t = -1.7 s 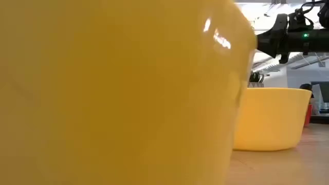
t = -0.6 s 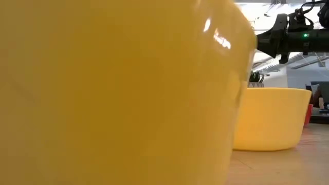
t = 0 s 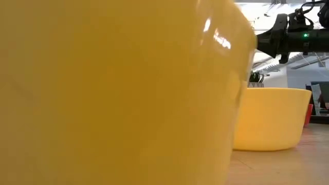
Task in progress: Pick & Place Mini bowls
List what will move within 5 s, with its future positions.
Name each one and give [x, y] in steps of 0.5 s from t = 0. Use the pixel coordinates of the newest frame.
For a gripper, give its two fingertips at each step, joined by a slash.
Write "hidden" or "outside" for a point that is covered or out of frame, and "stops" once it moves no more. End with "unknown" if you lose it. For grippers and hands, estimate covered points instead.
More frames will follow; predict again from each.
black robot gripper: [238, 41]/[240, 43] [238, 41]/[240, 43] [238, 41]/[240, 43] [238, 41]/[240, 43] [238, 41]/[240, 43] [238, 41]/[240, 43] [238, 40]/[240, 42] [232, 38]/[235, 41] [221, 37]/[226, 40] [216, 46]/[229, 50] [211, 85]/[231, 87]

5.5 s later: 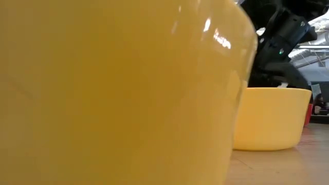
black robot gripper: [213, 116]/[242, 117] [208, 109]/[236, 111] [190, 82]/[219, 84] [158, 72]/[189, 75] [159, 93]/[190, 96] [161, 110]/[190, 113] [165, 115]/[187, 118] [169, 118]/[183, 120] [172, 120]/[180, 121] [171, 117]/[179, 118] [170, 113]/[177, 114]

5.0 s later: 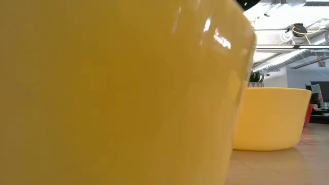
black robot gripper: [170, 113]/[177, 114] [163, 100]/[171, 101] [159, 95]/[167, 96] [158, 99]/[166, 100] [156, 99]/[163, 100] [152, 96]/[160, 97] [149, 92]/[157, 94] [160, 103]/[167, 104] [167, 116]/[175, 117] stops

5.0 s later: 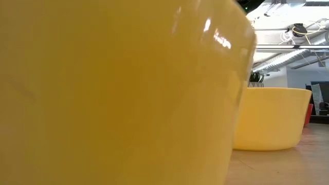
black robot gripper: [167, 118]/[175, 119] [163, 118]/[181, 119] [160, 114]/[185, 115] [147, 97]/[173, 98] [132, 88]/[157, 89] [127, 92]/[153, 93] [125, 98]/[151, 99] [123, 104]/[149, 105] [123, 108]/[149, 109] [123, 113]/[149, 114] [129, 116]/[141, 117]

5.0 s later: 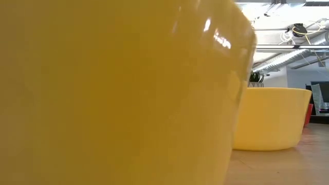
black robot gripper: [129, 116]/[141, 117] [131, 116]/[139, 117] [131, 112]/[139, 113] [131, 107]/[139, 108] [131, 103]/[139, 104] stops

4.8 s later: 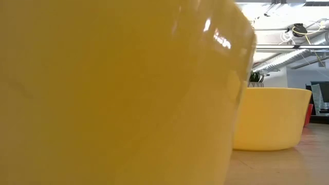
black robot gripper: [131, 103]/[139, 104] [132, 102]/[139, 103] [135, 100]/[143, 101] [141, 100]/[149, 101] [147, 100]/[155, 101] [152, 101]/[160, 102] [153, 104]/[163, 105] [154, 106]/[165, 107] [152, 108]/[170, 109] [149, 105]/[172, 106] [147, 98]/[172, 99]

